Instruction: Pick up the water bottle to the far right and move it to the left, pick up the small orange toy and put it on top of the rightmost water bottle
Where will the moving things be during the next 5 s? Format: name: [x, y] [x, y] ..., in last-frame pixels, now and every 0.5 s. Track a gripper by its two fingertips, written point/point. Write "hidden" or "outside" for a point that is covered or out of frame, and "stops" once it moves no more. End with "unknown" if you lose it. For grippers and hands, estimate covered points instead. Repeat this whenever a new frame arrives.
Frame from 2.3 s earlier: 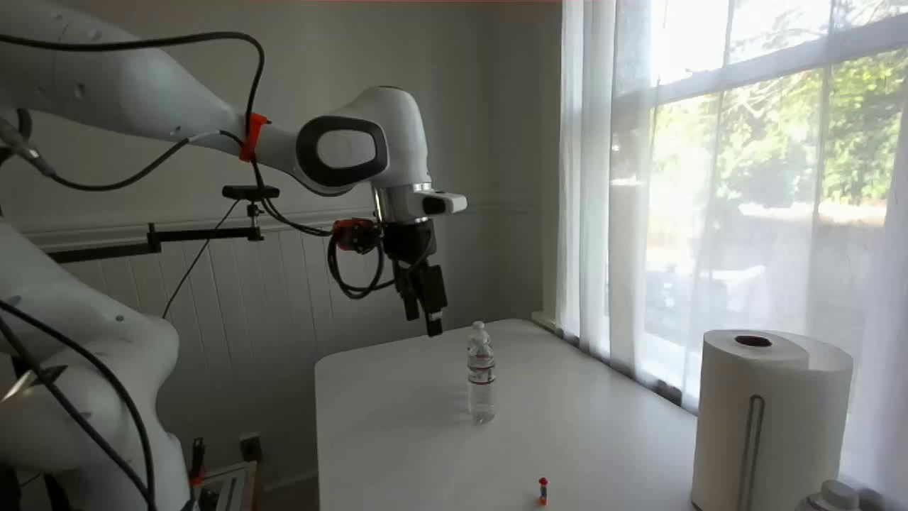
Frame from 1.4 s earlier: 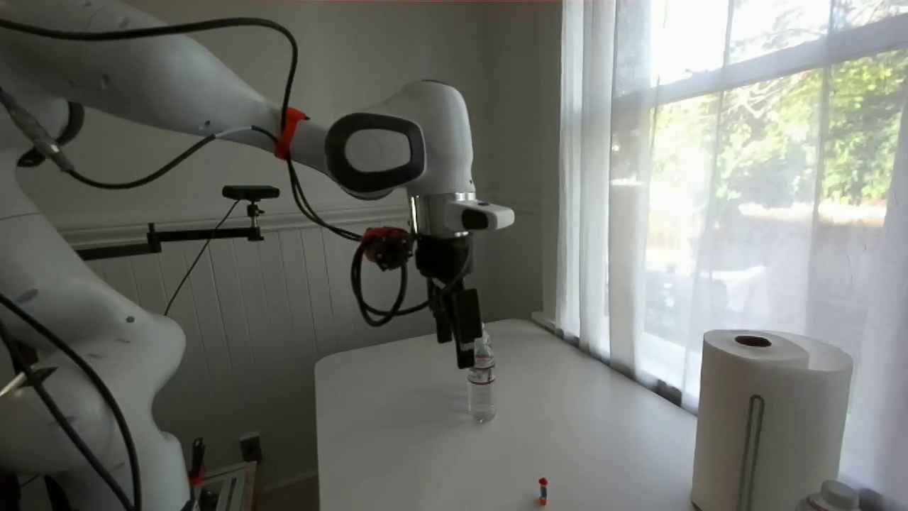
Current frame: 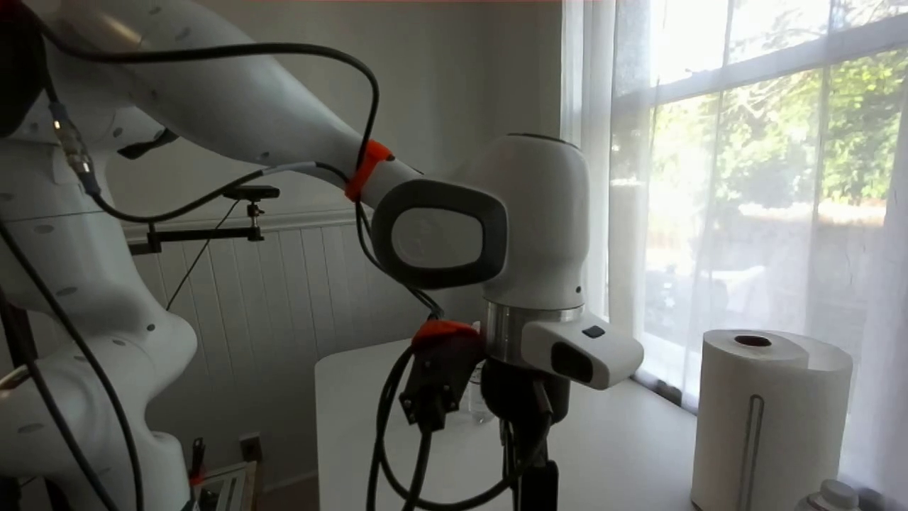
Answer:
clear plastic water bottle: hidden hidden hidden hidden hidden hidden hidden [488, 481] [487, 459] [487, 440] [493, 447]
gripper: outside/[513, 485] outside/[512, 506] outside outside outside outside outside [503, 449]/[494, 436] [490, 404]/[479, 395] [493, 391]/[482, 385] [502, 398]/[486, 390]

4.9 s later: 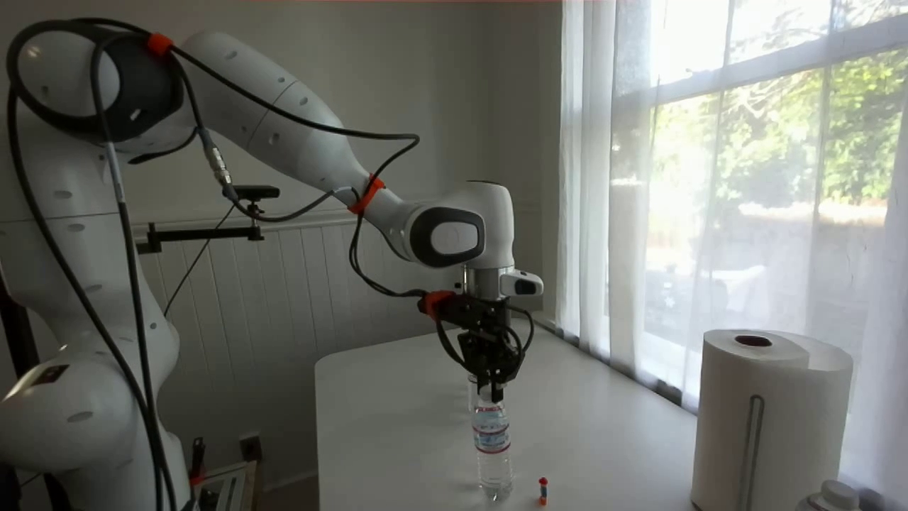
gripper: [497, 400]/[485, 394] [527, 379]/[498, 365] [540, 414]/[516, 387] [542, 454]/[528, 422] [548, 474]/[536, 438] [544, 483]/[534, 448] [540, 491]/[533, 465] stops

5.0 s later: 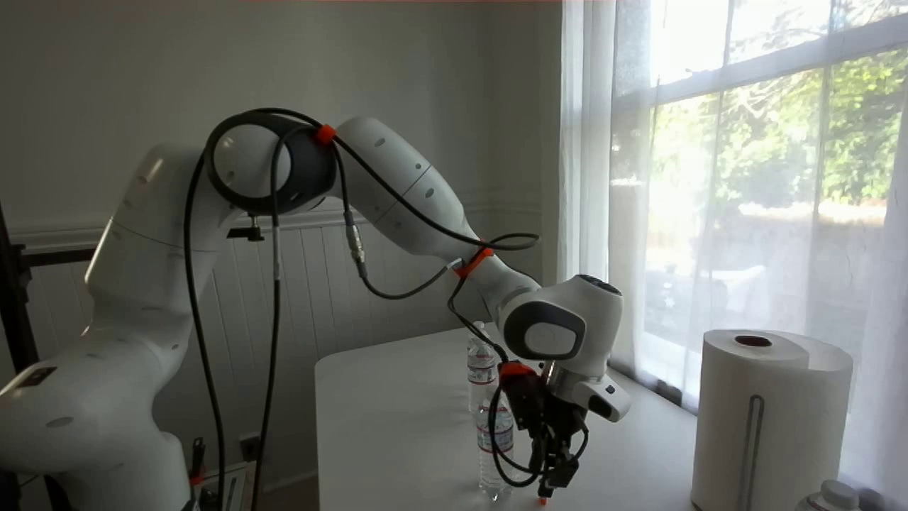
small orange and blue toy: [543, 491] [544, 491] [550, 477] [544, 422] [517, 373] [492, 366] [490, 373] stops
gripper: [543, 495]/[534, 472] [543, 492]/[537, 477] [545, 487]/[542, 480] [547, 419]/[544, 414] [516, 361]/[511, 357] [489, 364]/[484, 360] [492, 374]/[487, 371] stops

